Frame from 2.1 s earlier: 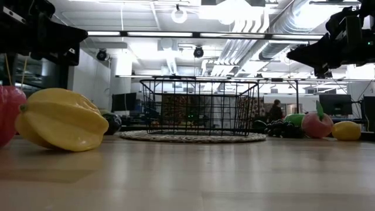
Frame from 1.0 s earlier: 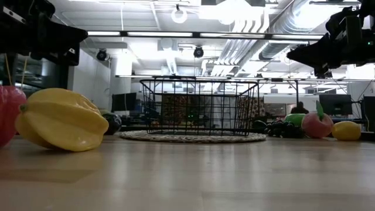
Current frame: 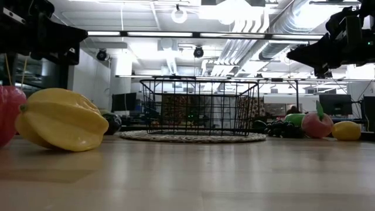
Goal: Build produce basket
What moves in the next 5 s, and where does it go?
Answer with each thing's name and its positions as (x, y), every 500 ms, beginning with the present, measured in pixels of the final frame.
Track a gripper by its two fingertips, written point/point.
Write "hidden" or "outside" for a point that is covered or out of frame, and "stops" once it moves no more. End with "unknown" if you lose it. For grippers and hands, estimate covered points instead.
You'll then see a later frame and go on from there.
robot's right gripper: (287, 58)/(287, 58) (287, 58)/(287, 58) (287, 58)/(287, 58) (287, 50)/(287, 50) (285, 32)/(285, 33) (292, 78)/(304, 79) (293, 104)/(302, 103) (288, 115)/(294, 114) (292, 111)/(295, 111) (295, 111)/(297, 111) (305, 110)/(311, 109)

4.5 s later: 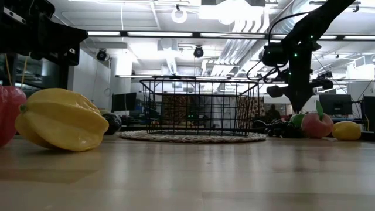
green lime: (301, 124) (301, 124) (300, 124) (300, 124) (300, 124) (301, 124) (298, 119) (285, 99) (265, 99) (244, 105) (222, 110)
robot's right gripper: (295, 111)/(297, 111) (305, 110)/(311, 109) (296, 108)/(305, 107) (294, 113)/(303, 113) (298, 114)/(301, 114) (301, 114)/(301, 114) (301, 114)/(301, 114) (289, 90)/(289, 90) (239, 54)/(239, 54) (218, 77)/(218, 77) (213, 94)/(213, 94)

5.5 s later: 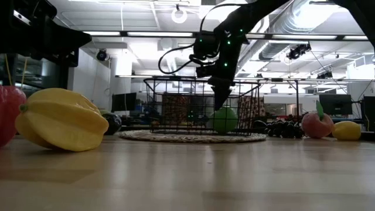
robot's left gripper: (91, 37)/(91, 37) (91, 37)/(91, 37) (90, 38)/(90, 38) (90, 31)/(90, 31) (91, 30)/(91, 30) (90, 23)/(89, 22) (98, 13)/outside (119, 34)/(108, 11) (82, 80)/(83, 56) (87, 96)/(88, 74) (79, 103)/(81, 86)
robot's right gripper: (218, 110)/(218, 110) (219, 102)/(221, 101) (231, 73)/(233, 74) (240, 27)/(240, 37) (247, 41)/(247, 49) (246, 36)/(246, 45) (246, 36)/(246, 45) (246, 38)/(246, 48) stops

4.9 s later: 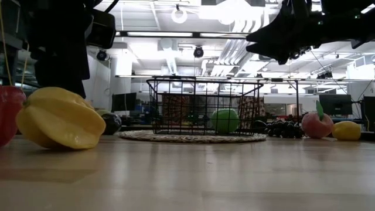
yellow starfruit: (60, 118) (53, 120) (50, 121) (57, 120) (64, 121) (74, 112) (108, 70) (142, 28) (154, 12) (153, 15) (151, 17)
robot's left gripper: (80, 103)/(82, 85) (84, 88)/(86, 69) (71, 103)/(73, 85) (69, 104)/(70, 88) (70, 98)/(69, 95) (73, 84)/(73, 84) outside outside (135, 11)/(135, 11) (136, 10)/(136, 10) (137, 15)/(137, 14)

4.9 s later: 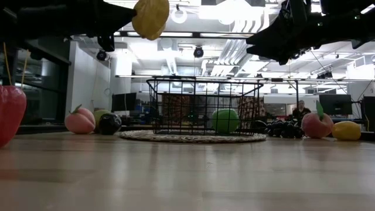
yellow starfruit: (151, 17) (148, 18) (145, 19) (165, 18) (174, 64) (177, 104) (174, 113) (173, 118) stops
robot's left gripper: (136, 13)/(136, 13) (129, 8)/(129, 8) (127, 18)/(127, 18) (151, 12)/(151, 12) (169, 55)/(169, 55) (176, 95)/(176, 95) (174, 100)/(174, 100) (170, 99)/(177, 99) (190, 52)/(195, 47) (159, 7)/outside (129, 11)/(127, 6)

